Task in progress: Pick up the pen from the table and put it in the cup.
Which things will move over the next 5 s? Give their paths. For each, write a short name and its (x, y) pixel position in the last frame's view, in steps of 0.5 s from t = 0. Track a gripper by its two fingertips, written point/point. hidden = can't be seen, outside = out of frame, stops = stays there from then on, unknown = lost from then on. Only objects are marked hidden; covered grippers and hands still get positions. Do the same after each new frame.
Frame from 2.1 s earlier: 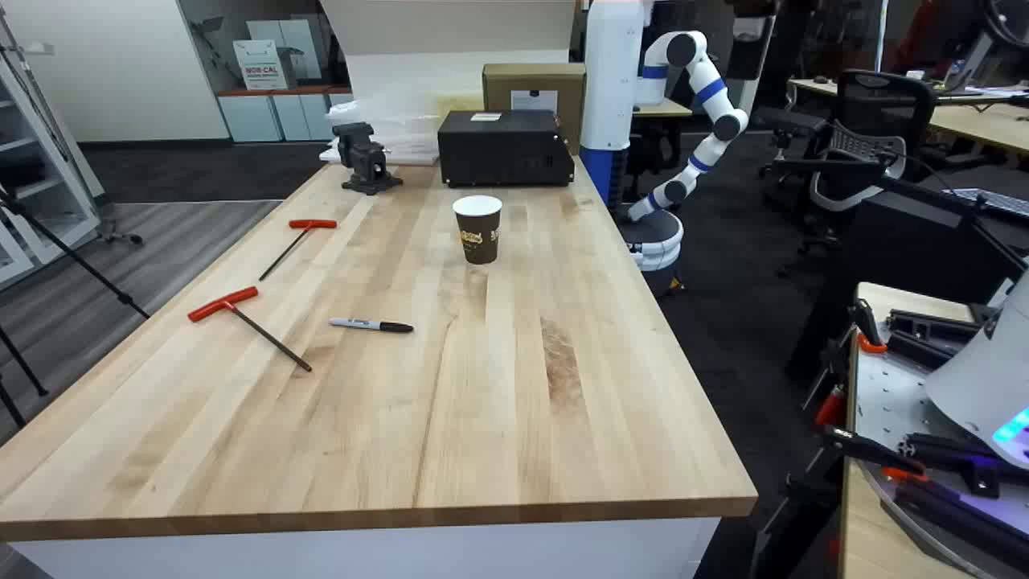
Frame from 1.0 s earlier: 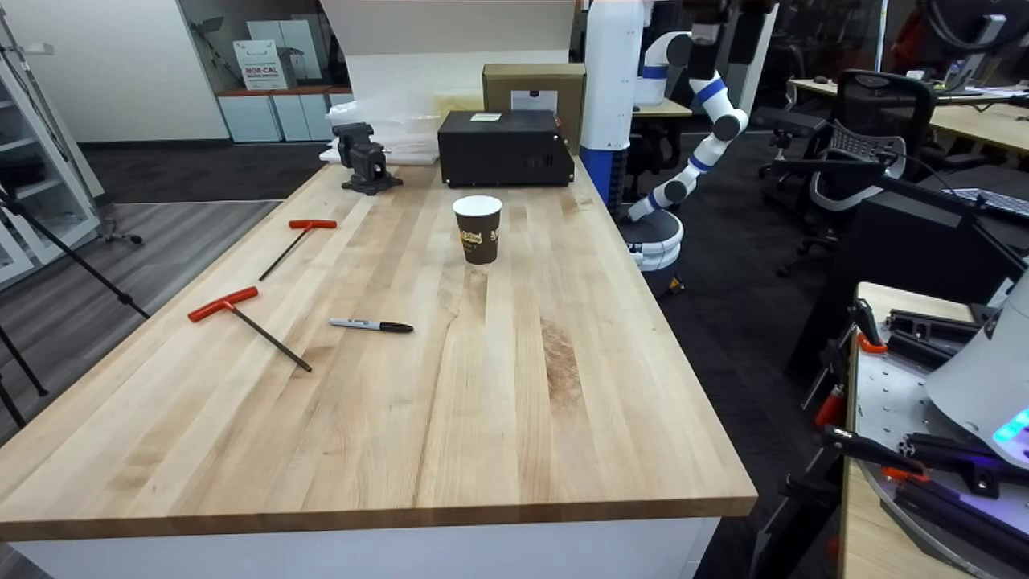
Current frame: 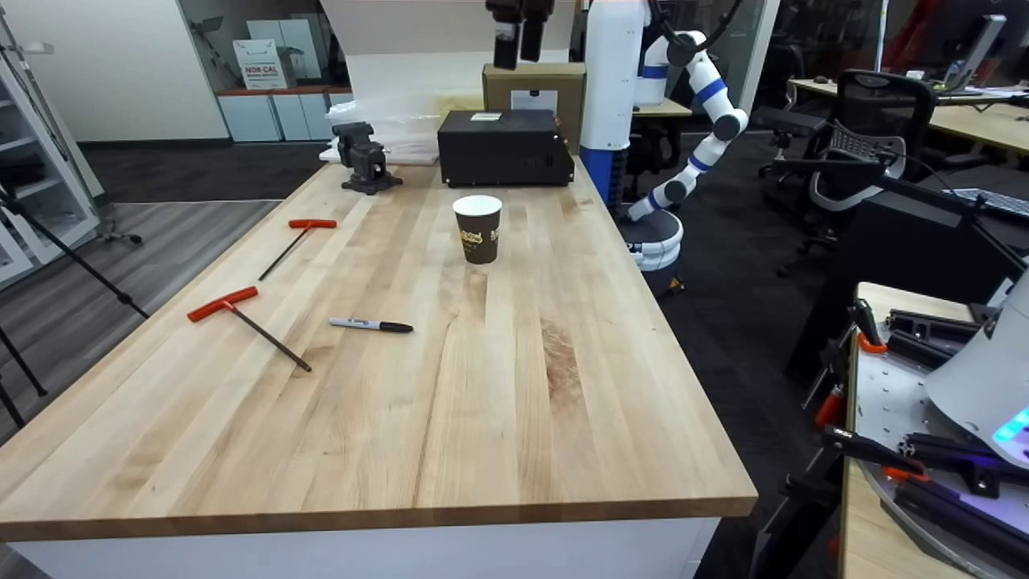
gripper: (529, 59)/(506, 67) (458, 99)/(438, 114) (411, 150)/(392, 174) (409, 197)/(392, 225) (399, 217)/(381, 246) (394, 238)/(376, 268) (390, 259)/(372, 290) (395, 279)/(379, 312) (405, 304)/(390, 338) (404, 314)/(393, 340) (400, 312)/(393, 328)

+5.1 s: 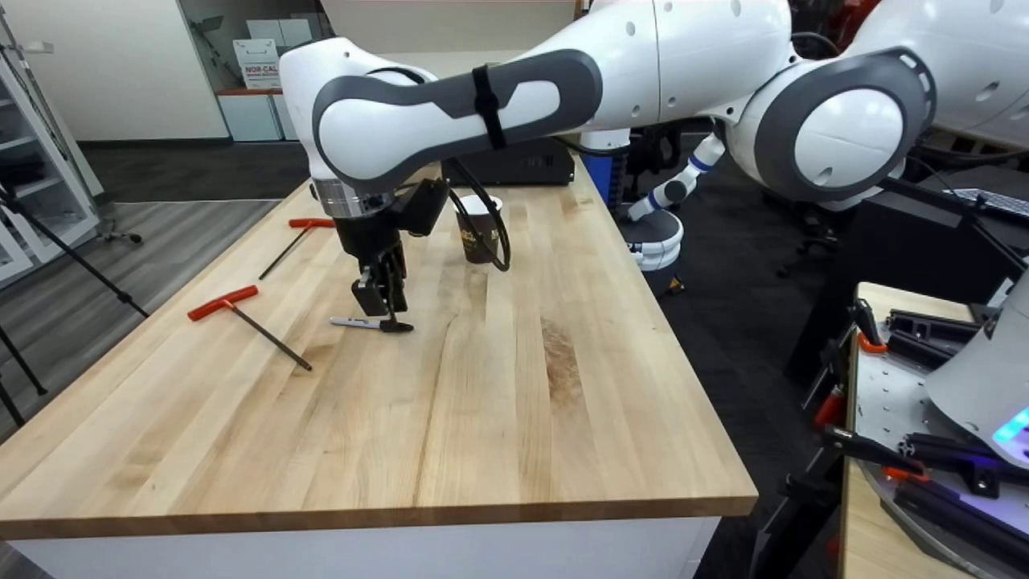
gray marker pen with black cap: (371, 325) (371, 326) (362, 338) (362, 330) (349, 280) (357, 228) (372, 188) (397, 181) (418, 175) (430, 175) (450, 181)
gripper: (401, 312)/(393, 330) (404, 323)/(393, 350) (396, 335)/(393, 343) (395, 331)/(393, 337) (385, 288)/(382, 292) (387, 226)/(384, 231) (409, 188)/(406, 192) (437, 182)/(435, 185) (449, 176)/(446, 179) (460, 177)/(456, 181) (474, 182)/(470, 185)

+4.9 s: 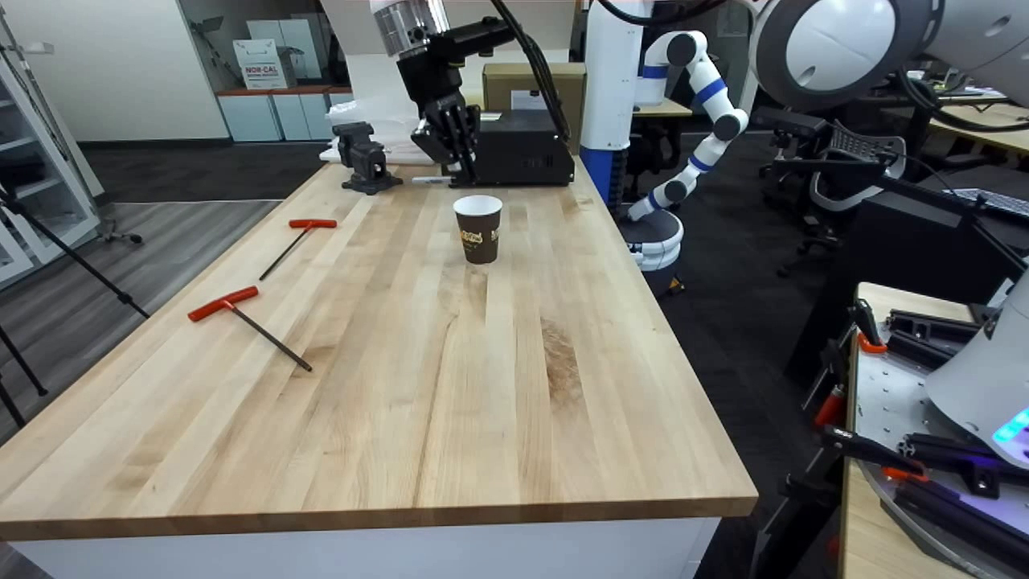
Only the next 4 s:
gray marker pen with black cap: (445, 180) (477, 185) (497, 190) (507, 195) (508, 196) (504, 195) (500, 193) (498, 200) (487, 216)
gripper: (471, 181)/(466, 185) (499, 186)/(494, 190) (520, 188)/(514, 192) (527, 196)/(522, 199) (531, 193)/(525, 197) (525, 192)/(519, 195) (517, 192)/(512, 195) (519, 195)/(514, 198) (516, 186)/(498, 198)

